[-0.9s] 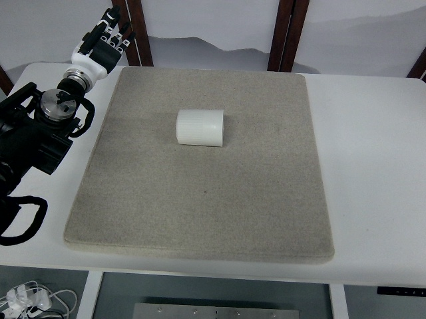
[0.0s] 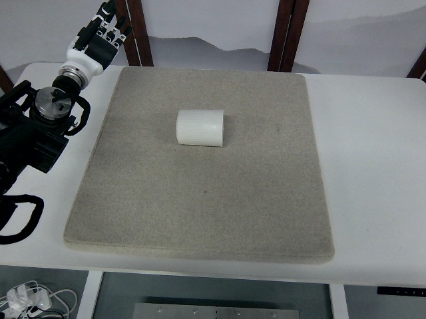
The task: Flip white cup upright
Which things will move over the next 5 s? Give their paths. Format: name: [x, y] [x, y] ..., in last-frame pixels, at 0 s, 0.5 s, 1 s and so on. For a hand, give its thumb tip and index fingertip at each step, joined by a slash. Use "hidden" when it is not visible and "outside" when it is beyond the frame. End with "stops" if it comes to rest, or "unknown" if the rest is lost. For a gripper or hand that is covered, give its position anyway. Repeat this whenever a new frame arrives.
white cup: [200, 128] [200, 128] [200, 128] [200, 128] [200, 128] [200, 129] [200, 130] [203, 116] [202, 83] [191, 57] [175, 58]
black and white robot hand: [112, 2]/[105, 3] [145, 42]/[147, 20] [178, 81]/[189, 38] [184, 112]/[205, 67] [187, 132]/[215, 93] [198, 144]/[228, 108] [203, 149]/[231, 116] [210, 134]/[234, 100] [212, 94]/[222, 57] [198, 60]/[198, 22] [179, 61]/[175, 21]

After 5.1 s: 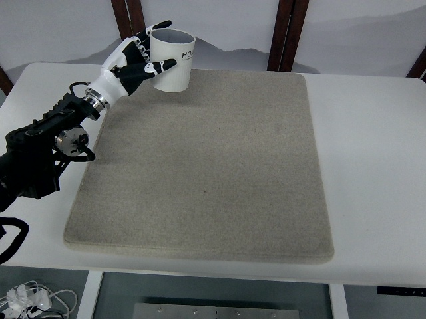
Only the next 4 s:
white cup: [172, 60] [170, 87] [171, 101] [172, 106] [168, 114] stops
black and white robot hand: [176, 62]/[171, 23] [175, 88]/[170, 52] [176, 102]/[171, 68] [176, 106]/[171, 72] [172, 100]/[163, 61] [153, 63]/[144, 25] [127, 17]/[116, 0] [83, 13]/[75, 2] [96, 10]/[91, 11]

